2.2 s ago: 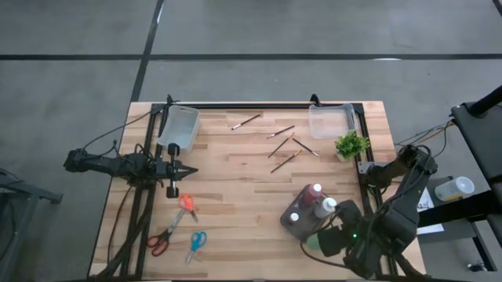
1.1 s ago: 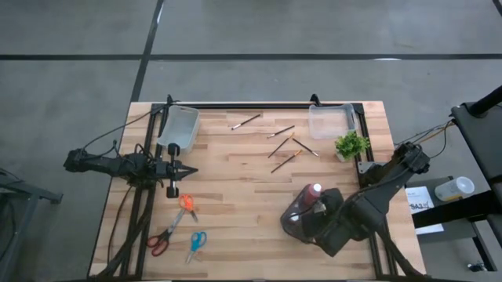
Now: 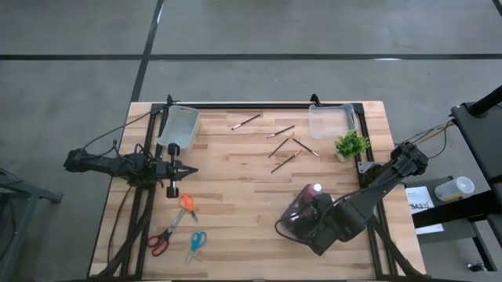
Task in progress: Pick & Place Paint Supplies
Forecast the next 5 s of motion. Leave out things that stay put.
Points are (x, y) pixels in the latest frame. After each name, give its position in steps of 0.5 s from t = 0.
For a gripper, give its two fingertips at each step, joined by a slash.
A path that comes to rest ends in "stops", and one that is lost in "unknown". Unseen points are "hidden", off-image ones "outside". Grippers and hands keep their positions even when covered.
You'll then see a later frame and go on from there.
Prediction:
robot's right gripper: (313, 226)/(321, 225) (313, 227)/(321, 225) (313, 226)/(321, 225) (312, 226)/(322, 224) (310, 227)/(325, 223) (308, 226)/(325, 221) (304, 216)/(319, 207) (294, 216)/(305, 197) (277, 228)/(282, 206) (259, 231)/(256, 208) (245, 223)/(238, 202)

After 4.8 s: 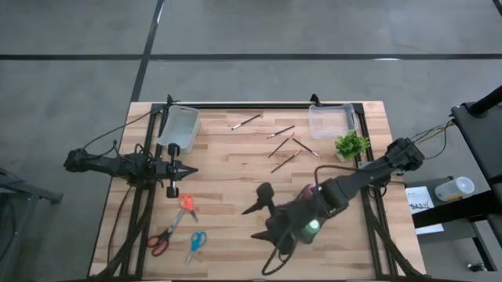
robot's right gripper: (252, 235)/(244, 213) (240, 204)/(233, 184) (241, 153)/(241, 135) (249, 157)/(249, 139) (275, 151)/(275, 135) (284, 151)/(283, 135) (289, 151)/(287, 135) (296, 156)/(293, 141) (298, 159)/(295, 144) stops

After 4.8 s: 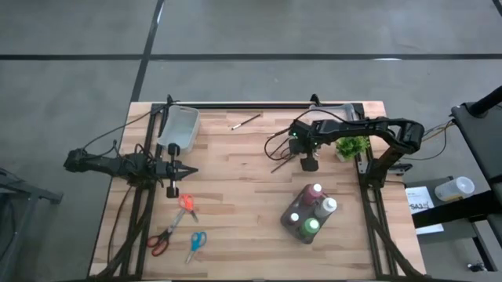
paintbrush with gold ferrule: (286, 161) (286, 161) (286, 161) (286, 161) (286, 161) (286, 161) (286, 161) (286, 159) (287, 156) (287, 153) (289, 149)
robot's right gripper: (300, 161)/(298, 147) (299, 159)/(296, 145) (301, 160)/(297, 146) (300, 161)/(296, 148) (301, 161)/(297, 148) (300, 161)/(296, 148) (299, 159)/(297, 152) (298, 156)/(298, 154) (298, 155)/(298, 155) (297, 155)/(297, 155) (295, 152)/(295, 152)

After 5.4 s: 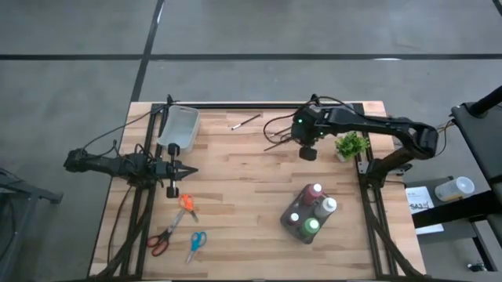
paintbrush with gold ferrule: (294, 138) (313, 119) (322, 116) (328, 116) (331, 117) (332, 117) (330, 119) (329, 120) (329, 120) (329, 121) hidden
robot's right gripper: (299, 140)/(299, 140) (320, 126)/(320, 126) (333, 119)/(333, 119) (343, 118)/(343, 118) (351, 122)/(351, 122) (350, 121)/(350, 121) (344, 123)/(344, 123) (344, 124)/(345, 122) (343, 123)/(345, 118) (327, 103)/(330, 100) (306, 119)/(310, 116)

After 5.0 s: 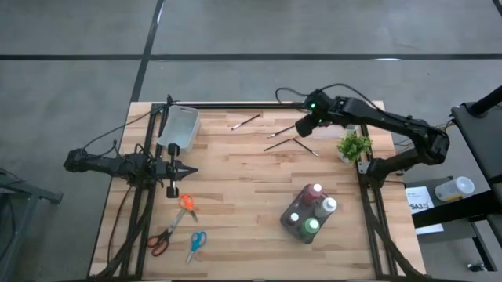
robot's right gripper: (306, 119)/(310, 116) (302, 136)/(305, 133) (310, 151)/(313, 147) (314, 156)/(317, 153) (313, 157)/(316, 154) (315, 154)/(317, 151) (314, 156)/(317, 153) (314, 157)/(316, 155) (314, 156)/(314, 155) (313, 155)/(313, 155) (310, 153)/(311, 153)

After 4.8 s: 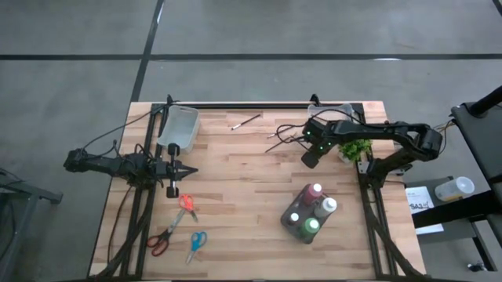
paintbrush with silver ferrule: (303, 146) (304, 141) (313, 131) (326, 120) (327, 119) (327, 120) (327, 123) (327, 125) (327, 126) hidden hidden
robot's right gripper: (311, 154)/(311, 153) (310, 150)/(310, 150) (319, 133)/(319, 133) (338, 125)/(338, 125) (344, 125)/(345, 125) (340, 123)/(340, 123) (339, 125)/(339, 125) (339, 125)/(339, 124) (338, 127)/(340, 121) (326, 119)/(327, 113) (306, 130)/(305, 124)

